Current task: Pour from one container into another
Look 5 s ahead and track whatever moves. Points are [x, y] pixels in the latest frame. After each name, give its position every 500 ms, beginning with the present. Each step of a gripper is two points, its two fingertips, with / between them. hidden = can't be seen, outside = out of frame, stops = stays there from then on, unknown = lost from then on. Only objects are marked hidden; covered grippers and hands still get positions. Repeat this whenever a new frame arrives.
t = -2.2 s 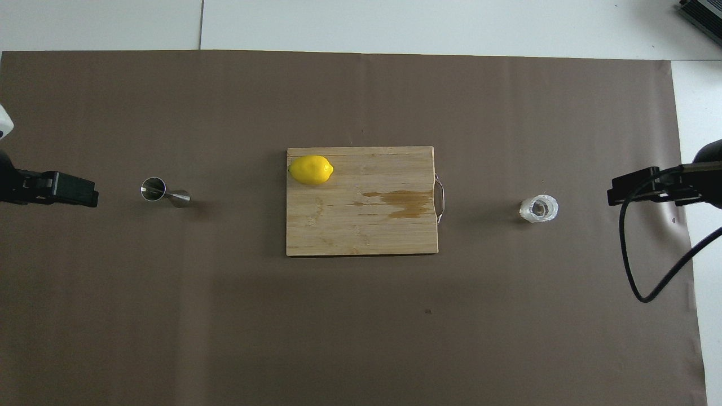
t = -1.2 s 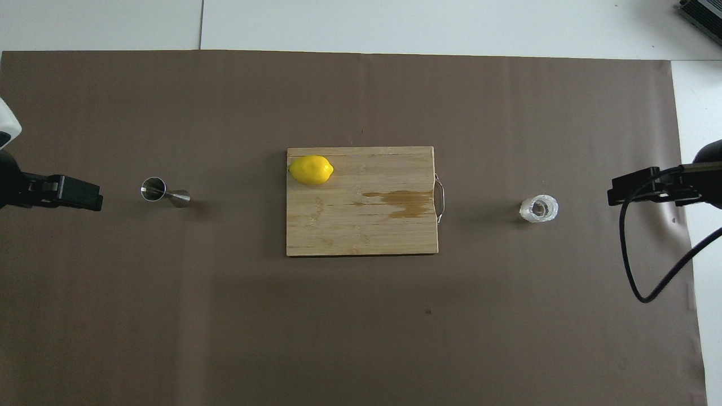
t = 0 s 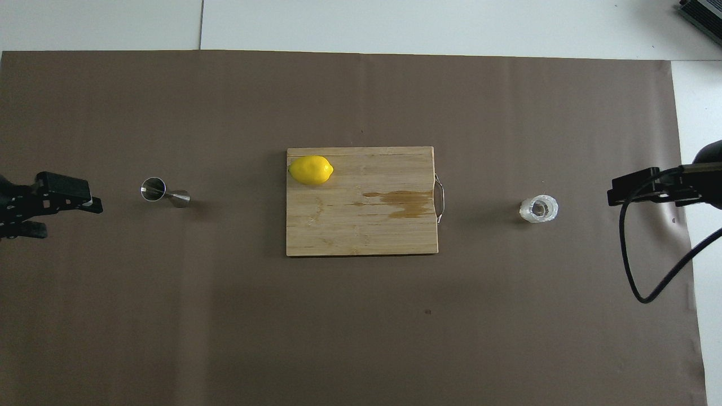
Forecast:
robot's left gripper: [95, 205]/[42, 229] [90, 197]/[56, 243] [98, 184]/[84, 236] [114, 179]/[125, 222] [110, 188]/[135, 222] [124, 181]/[151, 213] [136, 178]/[165, 206] [137, 176]/[167, 204] [139, 173]/[170, 200] [135, 168]/[167, 195] [140, 167]/[169, 191]

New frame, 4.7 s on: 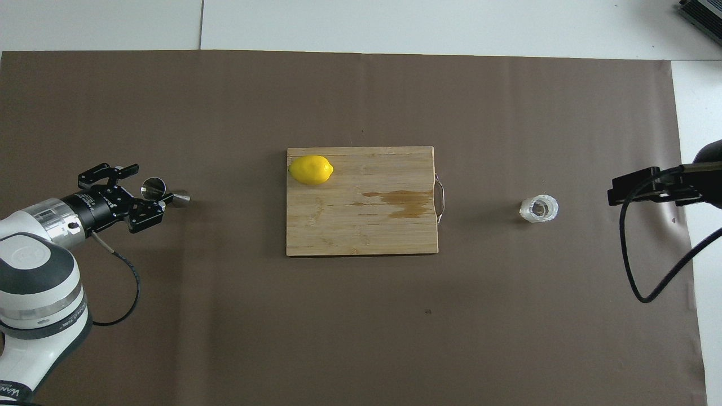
steel jigger: [164, 193] [164, 193] [164, 193] [164, 193] [164, 193] [164, 193] [164, 193] [163, 192] [162, 192] [164, 189] [177, 180]
robot's left gripper: [136, 167]/[168, 194] [143, 168]/[169, 189] [142, 168]/[168, 189] [144, 169]/[168, 188] [147, 170]/[170, 189] [147, 172]/[170, 191] [145, 173]/[168, 191] [148, 173]/[166, 188] [149, 174]/[166, 188] [149, 174]/[167, 188] [155, 160]/[173, 176]

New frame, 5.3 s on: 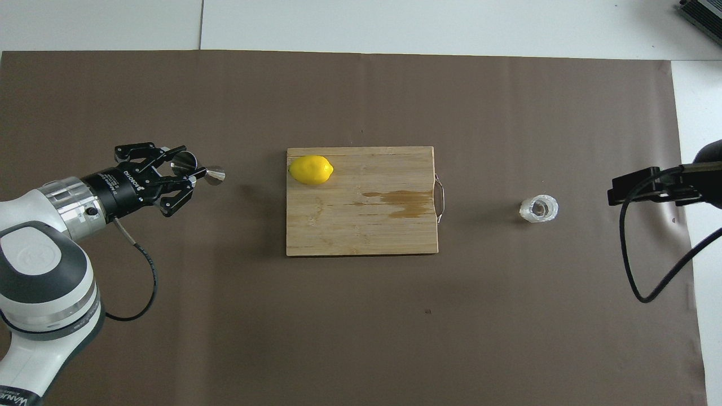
steel jigger: [195, 169] [271, 170] [328, 170] [364, 172] [388, 183] [396, 188] stops
robot's left gripper: [187, 148]/[204, 167] [264, 148]/[280, 171] [323, 144]/[342, 164] [361, 154]/[380, 172] [390, 171]/[407, 188] [392, 171]/[409, 188] [386, 166]/[417, 198] [371, 142]/[400, 180] [348, 133]/[363, 179] [343, 146]/[338, 194] [290, 147]/[268, 192]
robot's right gripper: [676, 198]/[613, 198] [676, 198]/[613, 198] [676, 198]/[613, 198] [676, 198]/[613, 198] [676, 198]/[613, 198] [676, 198]/[613, 198] [681, 198]/[618, 197] [691, 202]/[628, 199] [689, 202]/[626, 200] stops

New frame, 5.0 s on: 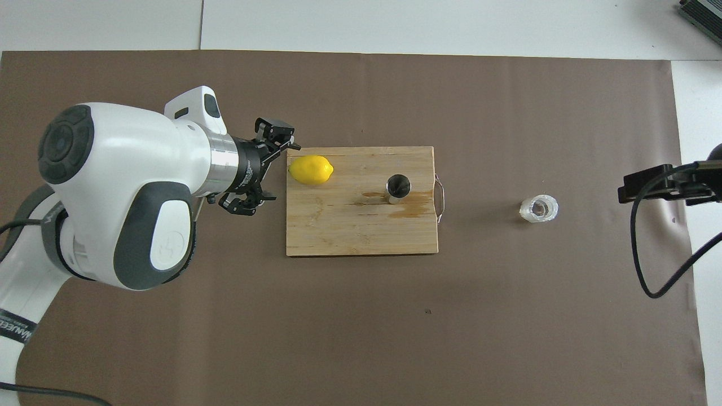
robot's left gripper: [295, 146]/[274, 192] [218, 165]/[179, 197] [185, 186]/[133, 194] [151, 200]/[96, 194] [89, 192]/[29, 187] [72, 185]/[8, 180] [102, 195]/[42, 188] [91, 200]/[28, 193] [87, 200]/[22, 192] [85, 199]/[21, 192] [85, 193]/[20, 186]
robot's right gripper: [687, 198]/[624, 195] [674, 187]/[614, 194] [639, 167]/[599, 201] [592, 164]/[579, 207] [558, 188]/[556, 229] [553, 188]/[554, 228] [539, 191]/[540, 230] [533, 192]/[533, 229] [530, 196]/[531, 227] [528, 200]/[528, 220] [527, 198]/[527, 218]

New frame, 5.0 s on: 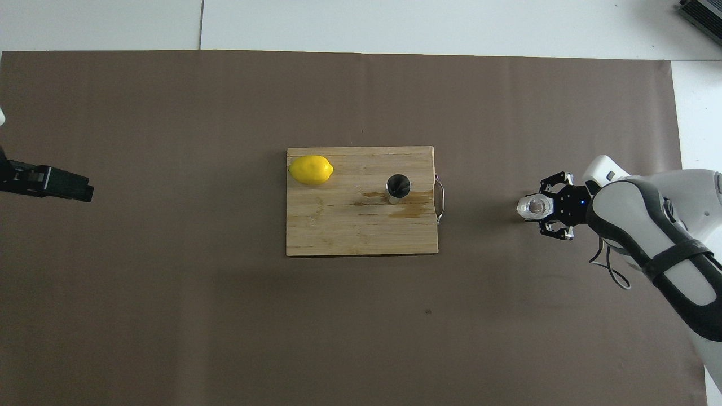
small clear glass: [535, 208] [535, 202] [528, 195] [517, 186] [503, 178] [483, 171] [450, 170] [432, 169] hidden hidden [428, 168]
robot's right gripper: [527, 198]/[527, 218] [528, 193]/[527, 213] [522, 184]/[521, 205] [508, 178]/[506, 199] [498, 168]/[495, 190] [474, 162]/[470, 186] [454, 161]/[448, 185] [434, 156]/[429, 180] [432, 154]/[431, 178] [432, 153]/[433, 177] [422, 156]/[426, 180]

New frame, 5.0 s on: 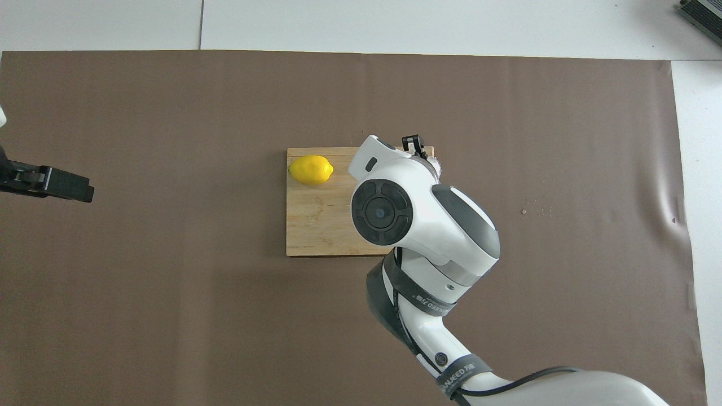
small clear glass: [428, 168] [434, 169] [436, 170] [436, 170] [433, 171] [431, 172] [429, 173] hidden [463, 175] [503, 186] [518, 203]
robot's right gripper: [422, 157]/[426, 180] [429, 155]/[434, 179] [430, 156]/[436, 180] [432, 154]/[439, 178] [430, 155]/[436, 179] [425, 159]/[429, 183] [426, 163]/[427, 188] [443, 160]/[441, 185] [475, 166]/[473, 189] [501, 178]/[500, 200] [514, 197]/[514, 218]

